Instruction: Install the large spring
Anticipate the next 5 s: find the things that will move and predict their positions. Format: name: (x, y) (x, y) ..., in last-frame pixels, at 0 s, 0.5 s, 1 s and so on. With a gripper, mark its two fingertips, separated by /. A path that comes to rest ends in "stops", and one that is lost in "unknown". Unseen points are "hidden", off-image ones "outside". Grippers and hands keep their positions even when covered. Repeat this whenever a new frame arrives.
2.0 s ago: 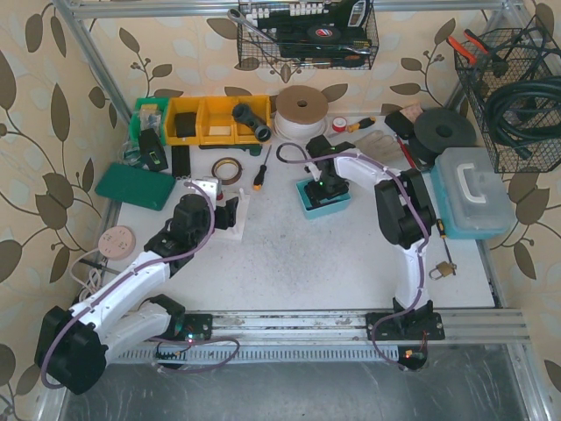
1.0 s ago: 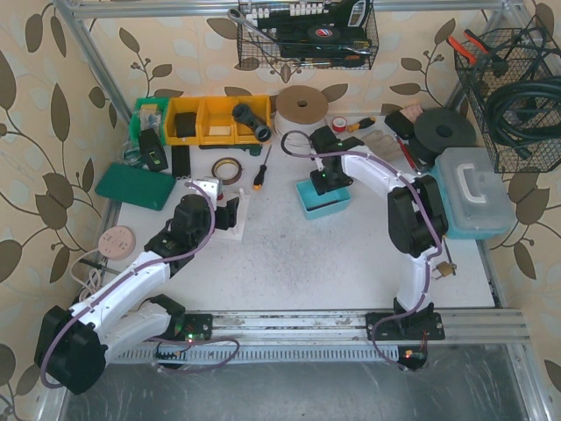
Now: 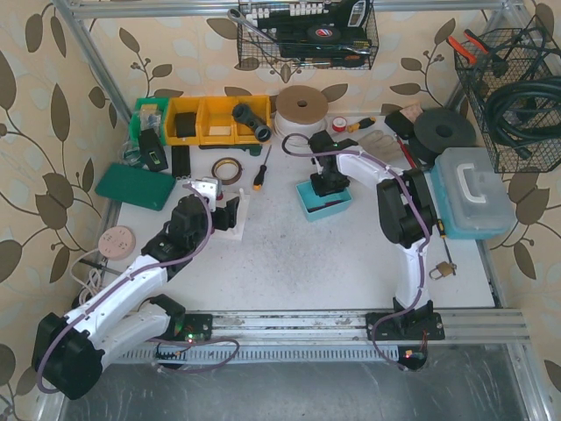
robot's left gripper: (212, 194)/(238, 199) (212, 196)/(241, 200) (196, 189)/(228, 184) (195, 194)/(230, 195) (190, 189)/(226, 198) (190, 188)/(226, 198) (190, 188)/(226, 198) (188, 187)/(224, 198) (191, 188)/(226, 199) (197, 191)/(231, 202) (197, 191)/(231, 203)
robot's right gripper: (321, 194)/(330, 192) (325, 185)/(336, 181) (322, 185)/(334, 181) (319, 195)/(336, 191) (318, 193)/(337, 192) (331, 179)/(349, 187) (335, 191)/(345, 197) (336, 189)/(344, 193) (334, 191)/(343, 195) (338, 192)/(340, 192) (333, 188)/(344, 189)

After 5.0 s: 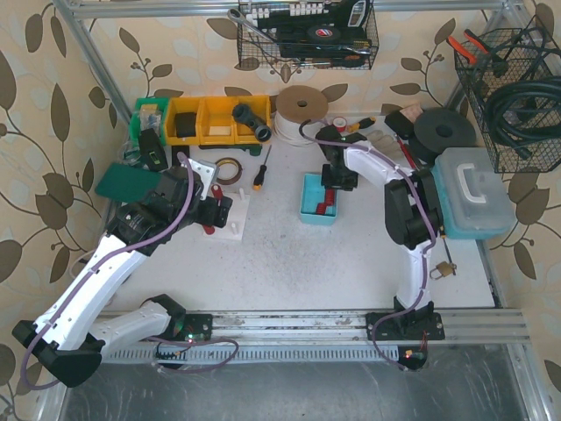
large red spring: (330, 197) (330, 197) (330, 198) (330, 198) (328, 198) (322, 196) (319, 196) (318, 196) hidden hidden (300, 204)
robot's left gripper: (197, 192)/(231, 203) (195, 194)/(229, 204) (189, 196)/(224, 206) (190, 197)/(224, 206) (191, 197)/(225, 207) (191, 197)/(225, 207) (191, 197)/(225, 207) (189, 197)/(225, 206) (193, 195)/(225, 197) (209, 209)/(233, 210) (224, 196)/(244, 198)
robot's right gripper: (333, 187)/(344, 189) (322, 180)/(332, 181) (321, 189)/(332, 189) (317, 190)/(330, 191) (317, 189)/(331, 192) (315, 197)/(330, 200) (314, 198)/(327, 201) (314, 191)/(323, 193) (319, 173)/(329, 175) (311, 186)/(320, 186) (295, 213)/(302, 208)

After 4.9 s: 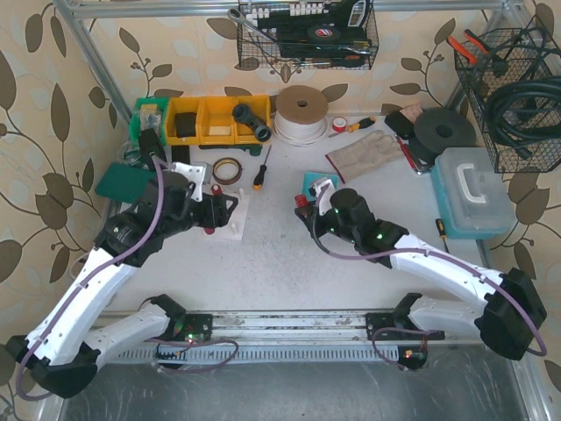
large red spring: (302, 203) (292, 211) (290, 211) (289, 211) (288, 211) (287, 212) (270, 196) hidden hidden hidden hidden
robot's left gripper: (216, 199)/(238, 201) (258, 198)/(276, 198) (277, 202)/(292, 202) (283, 206)/(294, 206) (284, 210)/(295, 209) (284, 209)/(291, 208) (268, 189)/(277, 190) (244, 180)/(253, 184) (238, 177)/(248, 178) (240, 180)/(249, 181) (240, 181)/(249, 182)
robot's right gripper: (297, 210)/(305, 206) (288, 220)/(294, 213) (284, 218)/(290, 211) (281, 219)/(287, 212) (283, 218)/(290, 210) (282, 220)/(292, 209) (291, 221)/(319, 199) (308, 214)/(339, 198) stops

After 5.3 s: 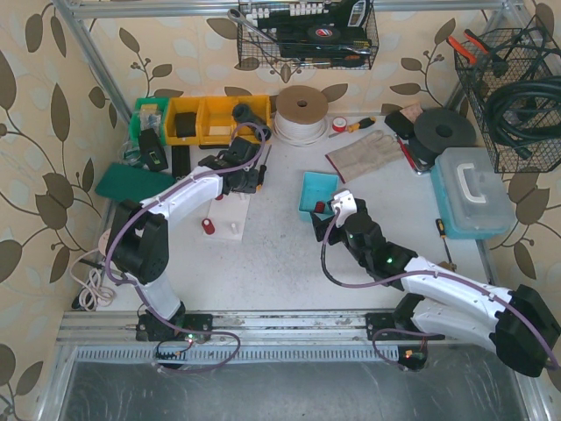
large red spring: (319, 208) (319, 208) (319, 208) (319, 208) (319, 208) (319, 208) hidden (317, 201) hidden (314, 191) (301, 198)
robot's left gripper: (240, 181)/(249, 182) (238, 184)/(247, 185) (237, 191)/(246, 192) (232, 189)/(250, 190) (208, 179)/(236, 180) (209, 201)/(235, 202) (209, 201)/(235, 202) (208, 202)/(234, 203) (206, 202)/(235, 202) (216, 188)/(240, 189) (264, 184)/(280, 188)
robot's right gripper: (312, 213)/(344, 199) (312, 213)/(344, 199) (312, 214)/(343, 200) (313, 214)/(345, 200) (319, 193)/(341, 189) (311, 201)/(327, 199) (312, 209)/(326, 210) (313, 202)/(321, 202) (313, 191)/(321, 191) (313, 184)/(321, 180) (291, 204)/(297, 196)

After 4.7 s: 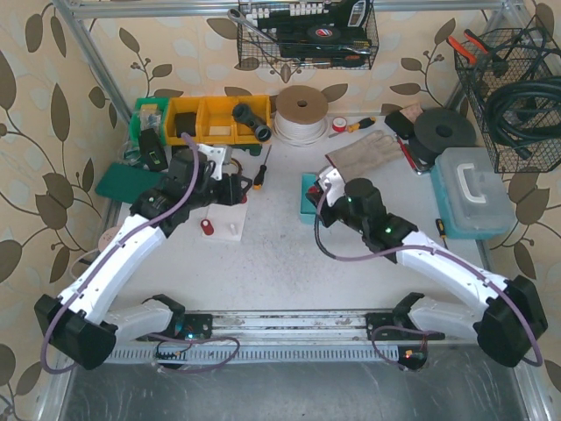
large red spring: (314, 191) (291, 203) (283, 211) (282, 211) hidden hidden (261, 204) (234, 216) (235, 220) stops
robot's left gripper: (236, 181)/(252, 183) (274, 191)/(288, 196) (279, 201)/(291, 205) (279, 205)/(290, 209) (282, 210)/(288, 212) (279, 211)/(286, 212) (256, 200)/(264, 201) (225, 212)/(235, 213) (227, 217)/(236, 219) stops
robot's right gripper: (308, 194)/(315, 189) (285, 206)/(290, 198) (278, 214)/(283, 205) (278, 214)/(283, 205) (277, 215)/(281, 206) (273, 221)/(282, 206) (283, 227)/(306, 198) (311, 204)/(343, 188) stops

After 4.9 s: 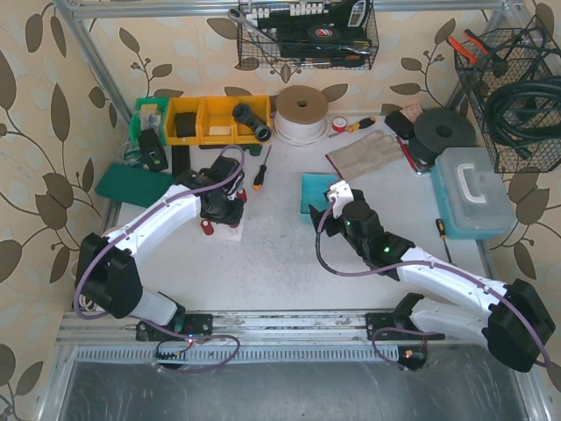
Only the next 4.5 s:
robot's left gripper: (228, 218)/(238, 219) (228, 222)/(237, 224) (231, 228)/(240, 229) (222, 212)/(246, 216) (197, 171)/(230, 176) (163, 184)/(195, 187) (156, 203)/(187, 201) (152, 204)/(182, 199) stops
robot's right gripper: (311, 206)/(342, 191) (311, 206)/(342, 191) (310, 207)/(341, 191) (315, 203)/(347, 189) (363, 158)/(403, 158) (393, 179)/(429, 182) (394, 181)/(428, 184) (379, 188)/(412, 188) stops

